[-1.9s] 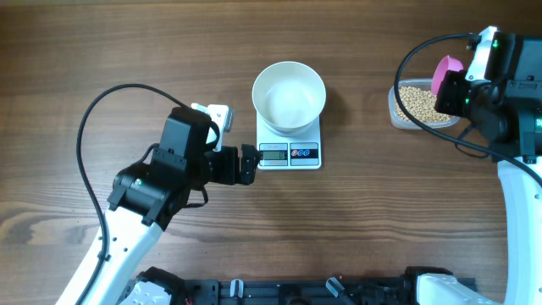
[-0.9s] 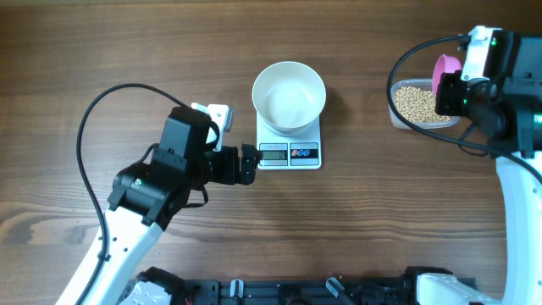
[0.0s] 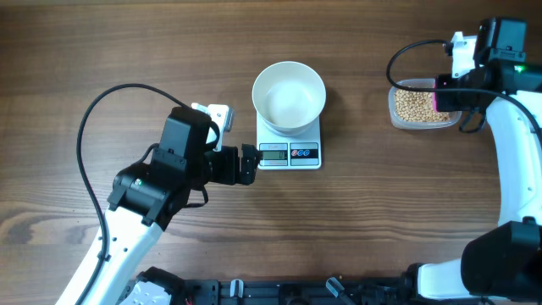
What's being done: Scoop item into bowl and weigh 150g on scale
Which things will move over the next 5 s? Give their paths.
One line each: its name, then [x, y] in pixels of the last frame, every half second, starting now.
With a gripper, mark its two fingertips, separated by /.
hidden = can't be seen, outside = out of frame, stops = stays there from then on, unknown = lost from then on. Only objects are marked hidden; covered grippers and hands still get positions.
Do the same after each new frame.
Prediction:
pink measuring scoop: [443, 96] [439, 101] [436, 103] [434, 104] [433, 105] stops
robot's right gripper: [449, 95]/[449, 95] [445, 98]/[445, 98] [437, 102]/[438, 102] [434, 103]/[434, 103] [440, 105]/[440, 105] [430, 112]/[430, 112] [436, 114]/[436, 115] [431, 122]/[431, 122] [428, 122]/[428, 122] [435, 121]/[436, 121] [433, 123]/[433, 123]

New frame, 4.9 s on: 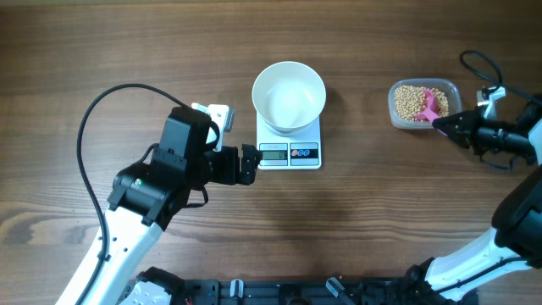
pink measuring scoop: [431, 108] [430, 108] [432, 109] [438, 109] [438, 106] [427, 108] [395, 103] [367, 96] [349, 85] [334, 74] [321, 76]
robot's right gripper: [433, 123]/[434, 124] [435, 122]/[435, 122] [439, 124]/[439, 124] [452, 128]/[452, 128] [452, 126]/[452, 126] [441, 129]/[441, 130] [412, 126]/[412, 126] [383, 119]/[383, 120] [377, 101]/[377, 101] [350, 88]/[350, 88] [332, 96]/[332, 96]

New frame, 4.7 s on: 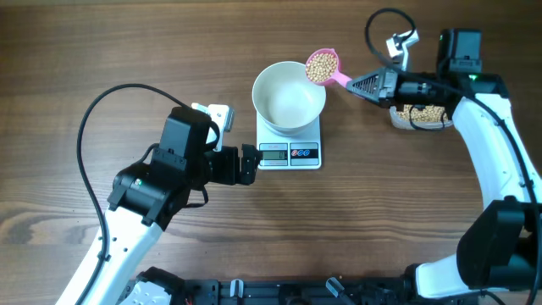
pink measuring scoop: [328, 70] [317, 80] [307, 90] [301, 88] [299, 77] [296, 73] [286, 79] [383, 67] [443, 83] [448, 103] [446, 100]
robot's right gripper: [347, 87]/[348, 87] [322, 102]/[322, 102] [312, 107]/[312, 107] [312, 103]/[312, 103] [315, 93]/[315, 93] [314, 93]/[314, 93] [303, 99]/[303, 98] [388, 67]/[389, 67] [455, 103]/[455, 103] [454, 116]/[455, 116] [447, 110]/[447, 110]

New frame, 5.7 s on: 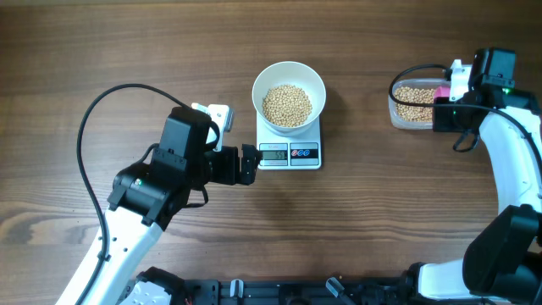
pink measuring scoop: [443, 103] [437, 106] [429, 107] [426, 108] [423, 109] [426, 110] [430, 104] [429, 101] [426, 94] [424, 87] [392, 84]
robot's right gripper: [446, 118]/[446, 118] [431, 128]/[431, 128] [421, 125]/[421, 125] [422, 124]/[422, 125] [420, 130]/[421, 131] [422, 132]/[422, 132] [431, 126]/[431, 126] [429, 123]/[429, 123] [427, 119]/[427, 120] [427, 115]/[427, 116] [394, 114]/[394, 114]

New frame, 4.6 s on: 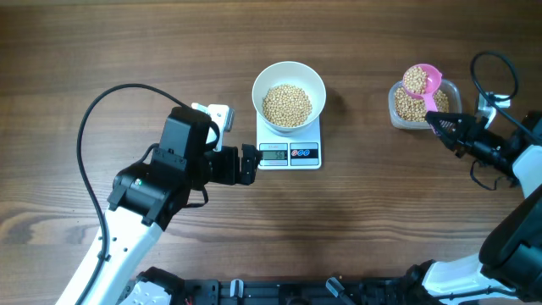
pink measuring scoop: [423, 86] [387, 83] [338, 85] [307, 94] [300, 95] [304, 82] [298, 74] [290, 73] [284, 77] [338, 65] [420, 67]
robot's right gripper: [426, 115]/[426, 115] [391, 113]/[391, 113] [344, 109]/[345, 109] [316, 117]/[316, 117] [310, 119]/[310, 119] [318, 111]/[318, 111] [313, 99]/[314, 99] [307, 104]/[307, 103] [306, 104]/[306, 104] [335, 91]/[336, 91] [440, 99]/[441, 99]

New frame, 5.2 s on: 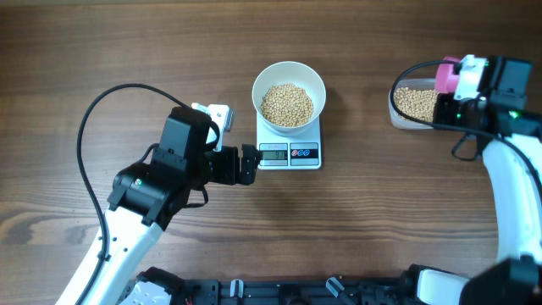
pink measuring scoop: [447, 80] [441, 94] [437, 102] [433, 103] [428, 101] [426, 99] [428, 98] [430, 96] [435, 92] [426, 103] [427, 102]
robot's right gripper: [443, 108]/[444, 108] [436, 124]/[436, 124] [437, 129]/[437, 129] [431, 131]/[431, 131] [421, 132]/[421, 132] [420, 131]/[420, 131] [421, 131]/[421, 131] [423, 131]/[423, 131] [426, 126]/[427, 126] stops

